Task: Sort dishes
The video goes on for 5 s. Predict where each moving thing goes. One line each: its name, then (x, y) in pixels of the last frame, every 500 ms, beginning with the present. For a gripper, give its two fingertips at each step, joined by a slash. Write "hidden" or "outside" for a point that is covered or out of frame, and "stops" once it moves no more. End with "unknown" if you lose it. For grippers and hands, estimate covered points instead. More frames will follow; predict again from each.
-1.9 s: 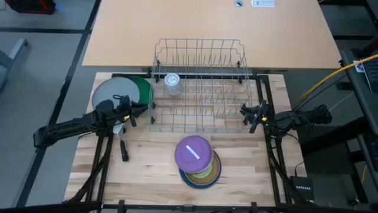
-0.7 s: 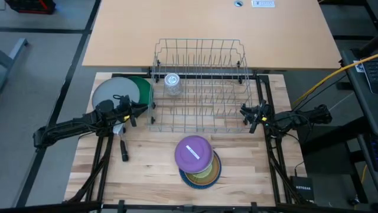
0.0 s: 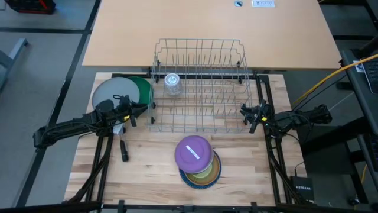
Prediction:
robot's left gripper: (148, 106)/(148, 108) (148, 105)/(148, 108) (148, 105)/(148, 107) (133, 98)/(134, 100) (137, 106)/(137, 107) (133, 108)/(136, 112) (133, 109)/(136, 114) (131, 108)/(136, 113) (131, 109)/(135, 114) (131, 110)/(134, 113) (133, 111)/(133, 111)

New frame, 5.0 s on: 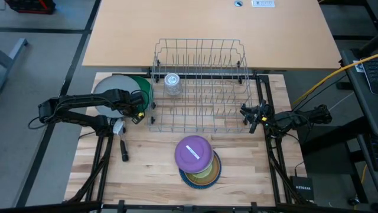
gray plate: (117, 96) (119, 94) (123, 87) (128, 75) (133, 59) (165, 55) (196, 52) (211, 50) (215, 49) (218, 48) (218, 49)
robot's left gripper: (133, 111)/(133, 111) (135, 105)/(135, 105) (137, 95)/(137, 95) (136, 83)/(136, 83) (140, 67)/(140, 67) (165, 62)/(165, 62) (198, 65)/(198, 65) (216, 63)/(216, 63) (221, 59)/(221, 59) (218, 55)/(218, 55) (218, 56)/(218, 56)

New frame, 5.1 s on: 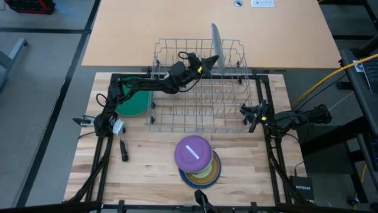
gray plate: (218, 50) (219, 50) (217, 50) (216, 51) (215, 53) (219, 52) (221, 52) (222, 54) (221, 57) (222, 61) (223, 64)
robot's left gripper: (218, 56)/(218, 56) (219, 57)/(219, 57) (218, 55)/(218, 55) (218, 57)/(218, 57) (217, 58)/(217, 58) (221, 61)/(221, 61) (225, 57)/(225, 57) (225, 61)/(225, 61) (222, 59)/(223, 60) (222, 56)/(225, 57) (225, 53)/(228, 55)

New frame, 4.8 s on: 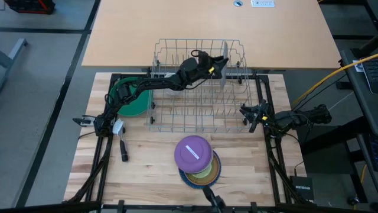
gray plate: (224, 66) (221, 63) (218, 56) stops
robot's left gripper: (226, 56)/(228, 58) (221, 50)/(224, 52) (214, 42)/(218, 43) (213, 43)/(219, 45) (211, 40)/(217, 43) (203, 33)/(210, 40) (170, 78)/(174, 87) (147, 100)/(152, 109) (131, 105)/(135, 112) (132, 111)/(135, 118) (133, 109)/(136, 115)

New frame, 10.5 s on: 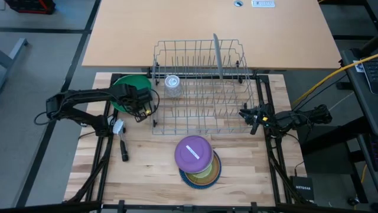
dark green plate: (131, 93) (134, 77) (138, 60) (161, 50) (191, 52) (201, 55) (202, 54) (205, 52) (204, 54) (202, 57) (201, 60)
robot's left gripper: (138, 107)/(138, 107) (137, 99)/(137, 99) (140, 75)/(140, 75) (163, 61)/(163, 61) (195, 61)/(195, 61) (198, 62)/(198, 62) (199, 61)/(199, 61) (205, 59)/(205, 59) (205, 59)/(205, 59) (205, 62)/(205, 62) (205, 66)/(205, 66)

